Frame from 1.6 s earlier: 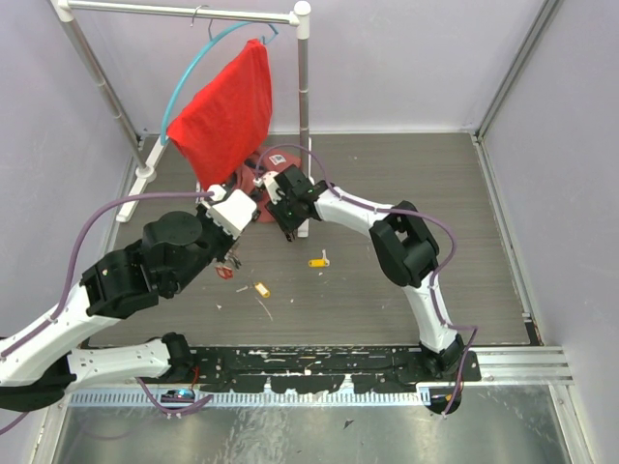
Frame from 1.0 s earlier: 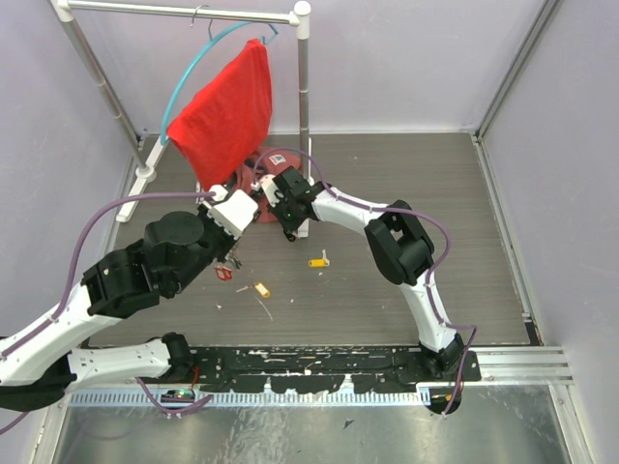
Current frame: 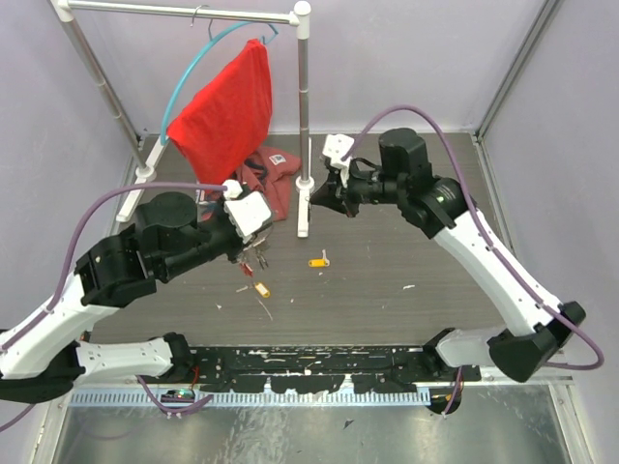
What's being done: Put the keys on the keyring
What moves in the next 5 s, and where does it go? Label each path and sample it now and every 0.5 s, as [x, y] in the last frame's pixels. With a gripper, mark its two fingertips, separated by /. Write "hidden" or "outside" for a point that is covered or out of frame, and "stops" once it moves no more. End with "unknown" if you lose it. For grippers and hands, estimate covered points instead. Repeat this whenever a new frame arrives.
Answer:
large metal keyring with tagged keys: [253, 249] [266, 258] [279, 266] [284, 269] [286, 269] [288, 270] [289, 270] [290, 270] [290, 271] [290, 270] [284, 269]
key with black tag: [309, 210] [312, 218] [315, 227] [315, 236] [315, 248] [313, 249] [313, 253] [314, 254] [314, 254] [315, 254] [318, 258]
robot's left gripper: [270, 219]/[270, 219] [292, 222]/[292, 222] [300, 249]/[300, 249] [306, 252]/[306, 252] [308, 253]/[308, 253] [310, 253]/[310, 253] [310, 253]/[310, 253] [310, 254]/[310, 254] [310, 254]/[310, 254] [310, 255]/[310, 255] [302, 251]/[302, 251]
robot's right gripper: [312, 200]/[312, 200] [321, 201]/[321, 201] [320, 213]/[320, 213] [318, 228]/[318, 228] [318, 240]/[318, 240] [316, 244]/[316, 244] [316, 247]/[316, 247] [317, 248]/[317, 248] [318, 249]/[318, 249] [321, 251]/[321, 251] [324, 251]/[324, 251]

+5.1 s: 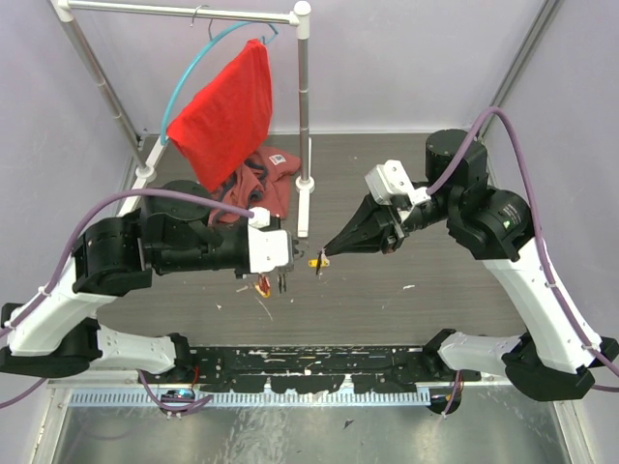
large metal keyring with tagged keys: [280, 268] [288, 246] [294, 235] [294, 224] [292, 210] [285, 207] [281, 201] [284, 194] stops
key with black tag: [319, 262] [312, 236] [311, 220] [314, 219] [316, 217] [329, 215] [338, 217] [321, 220] [318, 213] [317, 209] [317, 207]
robot's left gripper: [299, 247]/[299, 247] [302, 223]/[302, 223] [304, 215]/[304, 215] [323, 215]/[323, 215] [317, 205]/[317, 205] [310, 204]/[310, 204] [307, 195]/[307, 195] [308, 189]/[308, 189] stops
robot's right gripper: [325, 251]/[325, 251] [313, 231]/[313, 231] [314, 211]/[314, 211] [331, 208]/[331, 208] [329, 212]/[329, 212] [343, 204]/[343, 204] [340, 212]/[340, 212] [325, 213]/[325, 213] [321, 205]/[321, 205] [322, 200]/[322, 200] [320, 198]/[320, 198]

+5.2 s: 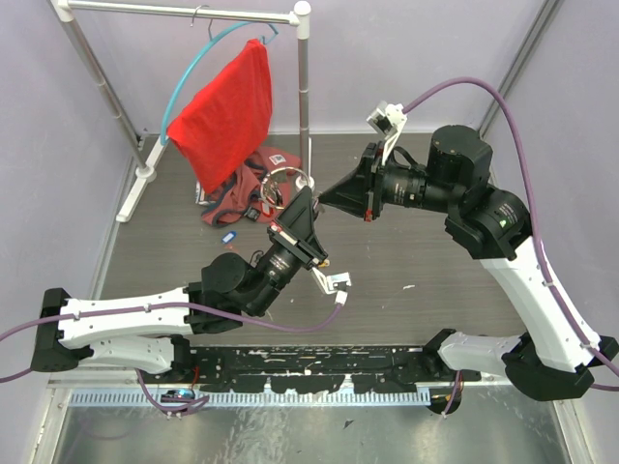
large metal keyring with tagged keys: [285, 191] [284, 190] [285, 190] [286, 191] [287, 191] [287, 190] [287, 191] [285, 204] [279, 215] [274, 233] [273, 260]
key with black tag: [316, 207] [317, 206] [318, 206] [319, 206] [321, 206] [323, 205] [319, 204] [314, 212] hidden hidden [306, 235]
robot's left gripper: [309, 189]/[309, 189] [308, 187]/[308, 187] [309, 189]/[309, 189] [309, 188]/[309, 188] [311, 190]/[311, 190] [311, 189]/[311, 189] [310, 187]/[310, 187] [305, 195]/[305, 195] [284, 193]/[284, 193] [284, 196]/[284, 196] [292, 236]/[292, 236]
robot's right gripper: [320, 197]/[320, 197] [321, 195]/[321, 195] [325, 195]/[325, 195] [325, 194]/[325, 194] [327, 195]/[327, 195] [332, 194]/[332, 194] [337, 187]/[341, 185] [358, 185]/[373, 176] [364, 189]/[387, 174] [358, 198]/[379, 180] [370, 197]/[394, 180]

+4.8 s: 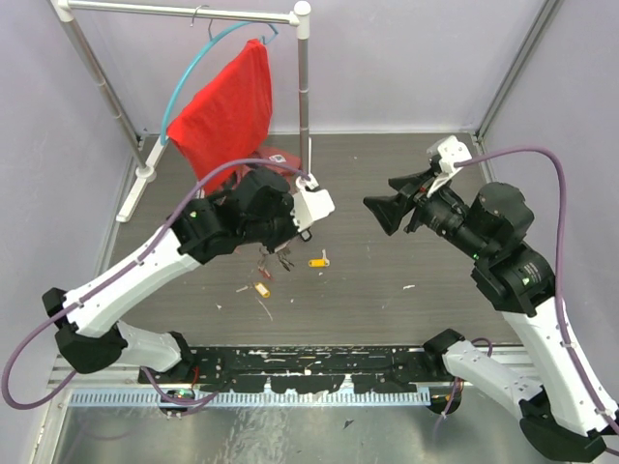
large metal keyring with tagged keys: [276, 255] [266, 270] [274, 248] [289, 242] [292, 242] [299, 245] [302, 244] [301, 241] [300, 245] [299, 248] [361, 272]
key with black tag: [306, 235] hidden hidden hidden hidden hidden [305, 233] [300, 232] [300, 245] [299, 257] [355, 285]
robot's left gripper: [293, 228]/[293, 228] [287, 238]/[287, 238] [285, 219]/[285, 219] [300, 221]/[300, 221] [303, 222]/[303, 222] [302, 219]/[302, 221] [278, 205]/[295, 239] [296, 221]/[304, 233] [299, 226]/[299, 226] [299, 238]/[299, 238] [360, 263]/[360, 263]
robot's right gripper: [366, 197]/[389, 180] [370, 203]/[393, 188] [332, 214]/[345, 206] [306, 219]/[314, 214] [307, 220]/[310, 217] [304, 221]/[304, 221] [312, 214]/[312, 214] [314, 210]/[314, 210] [319, 209]/[320, 209] [362, 195]/[382, 192] [405, 195]/[438, 199]

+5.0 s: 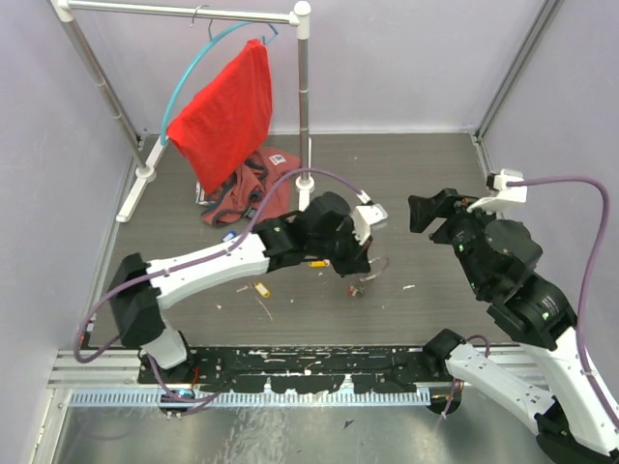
large metal keyring with tagged keys: [368, 275] [365, 275] [356, 266] [353, 264] [353, 264] [353, 262] [355, 252] [359, 247] [361, 242] [359, 235] [360, 235]
key with black tag: [361, 287] [379, 279] [384, 265] [384, 261] [384, 261] [384, 261] [383, 261] [372, 254] [365, 248] stops
robot's left gripper: [369, 268]/[369, 268] [367, 268]/[369, 270] [318, 227]/[335, 233] [283, 222]/[305, 230] [272, 227]/[294, 235] [272, 226]/[294, 235] [271, 226]/[293, 235] [276, 220]/[297, 229] [303, 213]/[320, 233] [335, 212]/[352, 246] [334, 209]/[351, 242]
robot's right gripper: [410, 196]/[443, 200] [408, 204]/[441, 209] [388, 222]/[411, 223] [373, 254]/[386, 254] [369, 263]/[377, 263] [370, 262]/[377, 261] [369, 260]/[369, 260] [373, 250]/[373, 250] [373, 234]/[373, 234] [367, 226]/[367, 226] [370, 234]/[370, 234]

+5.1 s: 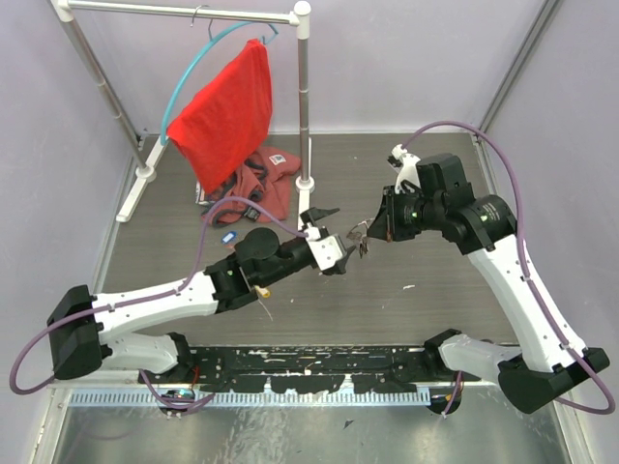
large metal keyring with tagged keys: [360, 236] [354, 240] [355, 243] [356, 247] [356, 248] [351, 245] [328, 233] [314, 240] stops
robot's left gripper: [340, 211]/[356, 245] [358, 220]/[369, 251] [360, 214]/[368, 236] [365, 226]/[367, 233] [365, 227]/[365, 227] [355, 230]/[355, 230] [333, 221]/[333, 221] [322, 226]/[322, 226] stops
robot's right gripper: [370, 233]/[370, 233] [367, 237]/[367, 237] [365, 240]/[365, 240] [365, 242]/[365, 242] [366, 241]/[367, 241] [378, 214]/[389, 211] [352, 217]/[361, 215] [325, 219]/[338, 215] [313, 227]/[321, 225] [319, 231]/[329, 228] [321, 233]/[326, 231]

